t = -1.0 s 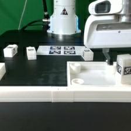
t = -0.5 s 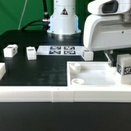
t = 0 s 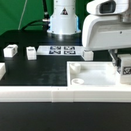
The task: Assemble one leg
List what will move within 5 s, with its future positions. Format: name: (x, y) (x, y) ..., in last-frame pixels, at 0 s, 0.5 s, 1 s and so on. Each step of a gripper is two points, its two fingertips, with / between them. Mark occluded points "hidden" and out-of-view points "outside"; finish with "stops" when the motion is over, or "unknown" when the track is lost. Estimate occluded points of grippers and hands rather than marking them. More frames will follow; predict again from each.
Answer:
robot gripper: (119, 66)/(130, 63) (115, 64)/(130, 65) (116, 62)/(129, 68) (119, 62)/(128, 69) (117, 60)/(130, 71) (114, 63)/(130, 67) (111, 65)/(130, 64) (115, 66)/(130, 63) (117, 65)/(130, 65) (116, 64)/(130, 66) (118, 62)/(129, 68)

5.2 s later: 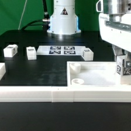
robot gripper: (119, 61)/(128, 68) (123, 61)/(124, 68) (119, 59)/(128, 71) (113, 61)/(130, 68) (111, 63)/(130, 66) (113, 64)/(130, 65) (115, 65)/(130, 65) (115, 64)/(130, 67) (118, 62)/(127, 68) (123, 61)/(125, 69) (124, 61)/(123, 68)

